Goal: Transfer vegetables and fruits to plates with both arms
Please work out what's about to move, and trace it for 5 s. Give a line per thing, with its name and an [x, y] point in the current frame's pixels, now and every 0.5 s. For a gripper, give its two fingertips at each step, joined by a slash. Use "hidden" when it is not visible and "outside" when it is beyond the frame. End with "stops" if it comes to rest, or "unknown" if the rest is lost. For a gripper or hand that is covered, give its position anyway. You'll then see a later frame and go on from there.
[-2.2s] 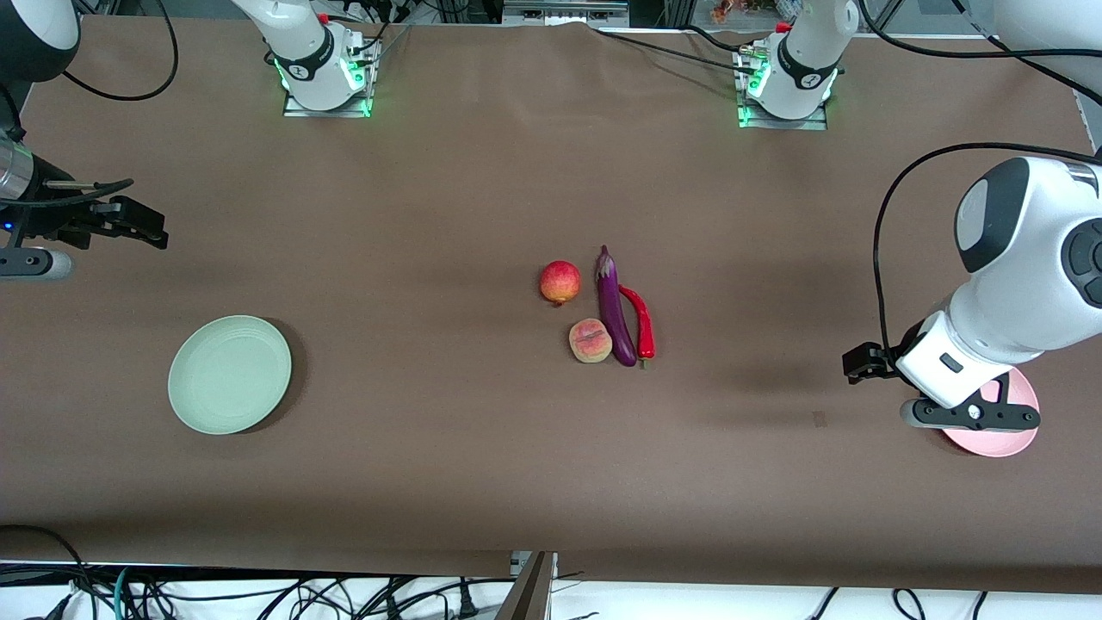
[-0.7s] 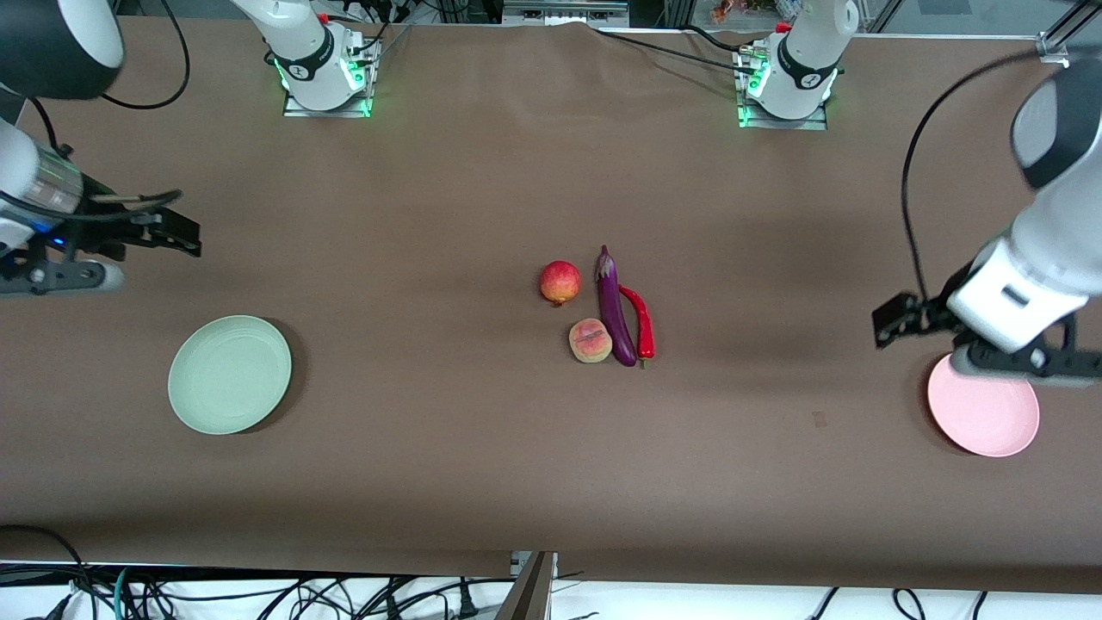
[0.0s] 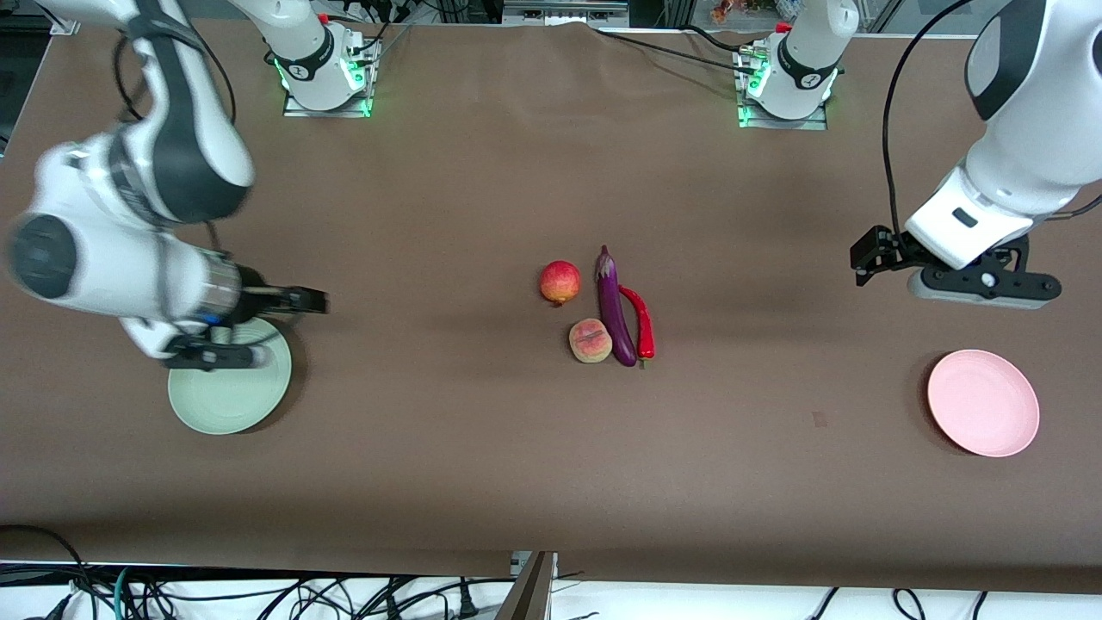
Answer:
red pomegranate: [560, 281] [560, 281] [560, 281] [560, 281] [560, 281] [560, 281] [492, 295] [385, 317] [277, 339] [225, 353] [213, 363]
robot's left gripper: [861, 280]/[931, 287] [839, 300]/[904, 307] [881, 308]/[948, 311] [893, 314]/[957, 314] [885, 316]/[947, 317] [881, 315]/[944, 316] [881, 315]/[943, 316] [862, 317]/[923, 319] [735, 335]/[788, 333] [648, 338]/[686, 340] [640, 335]/[672, 337]
robot's right gripper: [272, 309]/[325, 309] [413, 312]/[463, 315] [513, 292]/[560, 296] [529, 288]/[574, 289] [531, 292]/[576, 292] [536, 294]/[575, 294] [529, 301]/[564, 301] [444, 324]/[485, 322] [273, 365]/[315, 359] [181, 374]/[220, 366] [178, 389]/[217, 381]

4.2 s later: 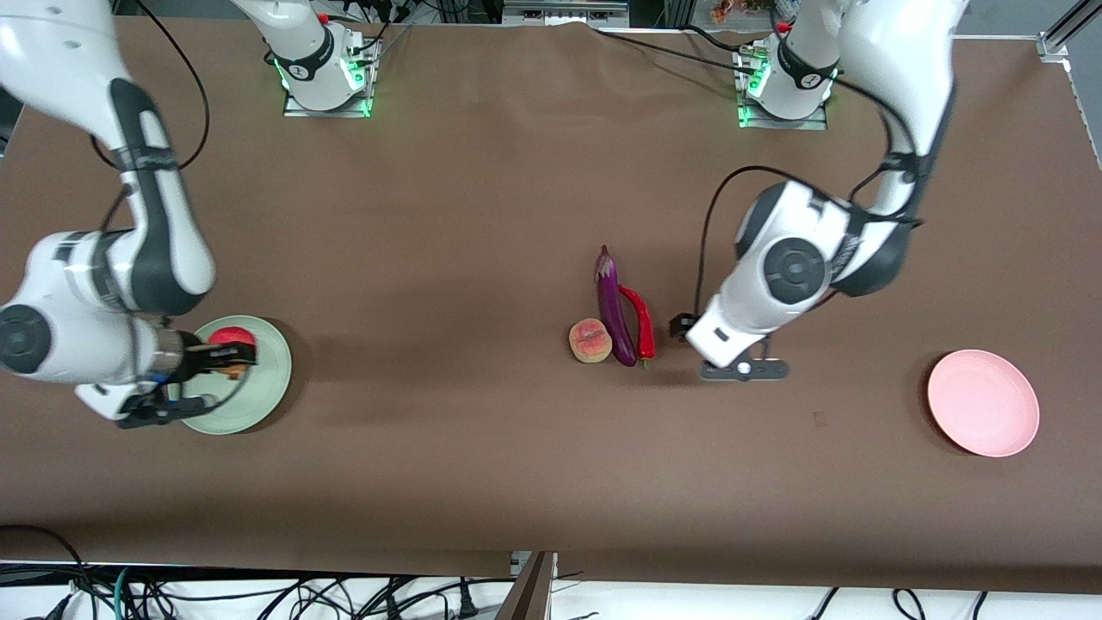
red pomegranate: [232, 348] [220, 357] [207, 367] [198, 374] stops
red chili pepper: [641, 322] [641, 322] [641, 322] [651, 323] [693, 329] [788, 344] [891, 367] [947, 388] [985, 403] [1002, 424] [1002, 424]
robot's left gripper: [682, 335]/[733, 335] [646, 336]/[676, 338] [636, 332]/[668, 335] [635, 329]/[653, 331] [661, 335]/[672, 335] [780, 359]/[793, 360] [922, 365]/[936, 369] [982, 396]/[996, 403] [981, 410]/[996, 418] [969, 408]/[1018, 434] [905, 388]/[957, 411]
robot's right gripper: [210, 367]/[251, 360] [180, 383]/[219, 375] [178, 390]/[217, 382] [173, 389]/[215, 380] [182, 398]/[229, 386] [261, 398]/[306, 387] [422, 368]/[469, 367] [511, 347]/[558, 347] [551, 344]/[597, 341] [568, 342]/[613, 337] [567, 349]/[611, 343]

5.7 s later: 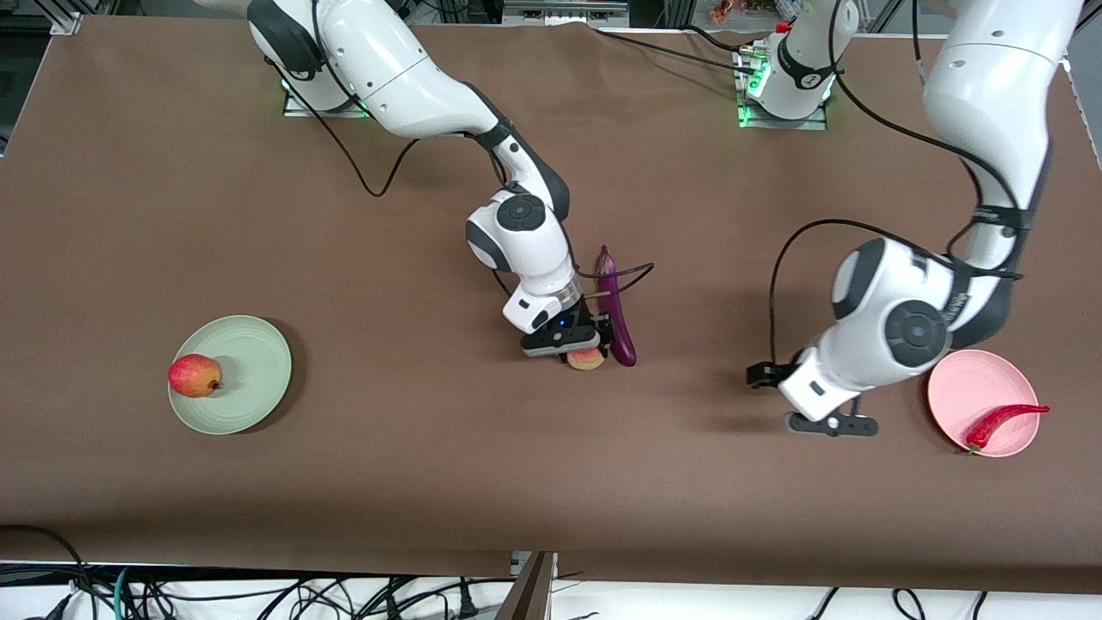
peach: [585, 350] [464, 363] [343, 376] [252, 382] [252, 369] [253, 355] stops
purple eggplant: [613, 310] [613, 310] [613, 310] [638, 314] [743, 329] [847, 344] [940, 359] [983, 370] [976, 374] stops
robot's left gripper: [758, 383]/[808, 386] [698, 363]/[744, 361] [603, 311]/[648, 309] [595, 303]/[626, 303] [636, 308]/[654, 307] [809, 330]/[830, 333] [943, 344]/[964, 353] [983, 357]/[1000, 369] [973, 366]/[989, 379] [976, 366]/[1008, 390] [968, 353]/[1017, 390]
robot's right gripper: [567, 361]/[603, 356] [463, 397]/[503, 393] [309, 405]/[350, 395] [218, 396]/[258, 384] [223, 384]/[261, 372] [215, 390]/[263, 376] [164, 345]/[221, 328] [139, 268]/[206, 259] [113, 216]/[182, 210] [88, 205]/[158, 202] [99, 207]/[171, 203]

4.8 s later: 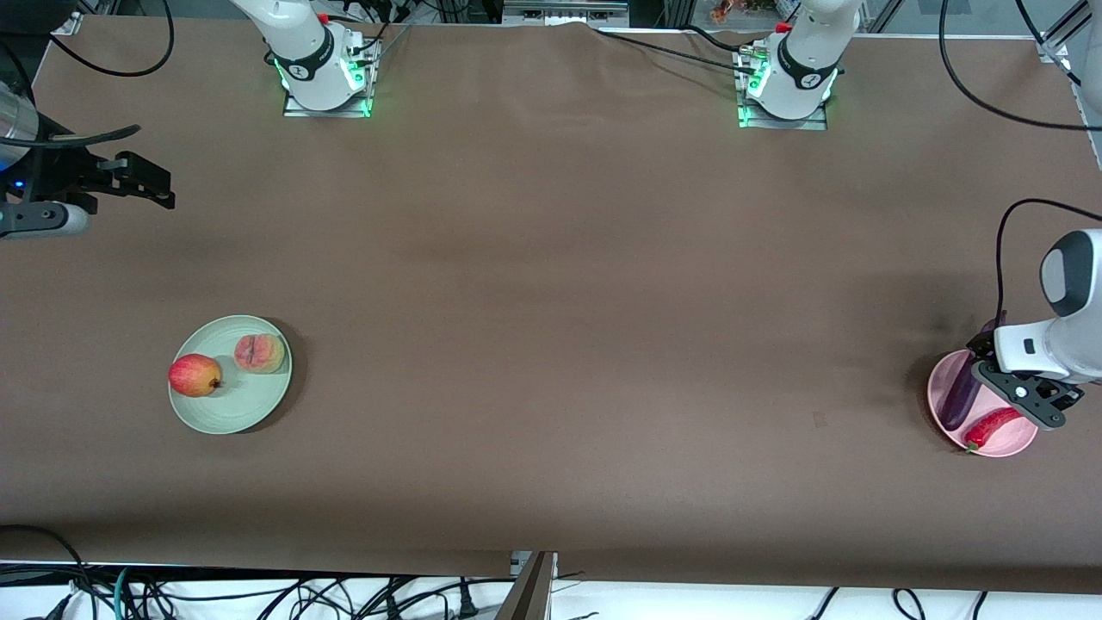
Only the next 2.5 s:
robot's left gripper: [975, 361]/[1023, 397] [943, 337]/[997, 372] [923, 313]/[985, 338] [888, 276]/[954, 283] [900, 250]/[966, 248] unknown

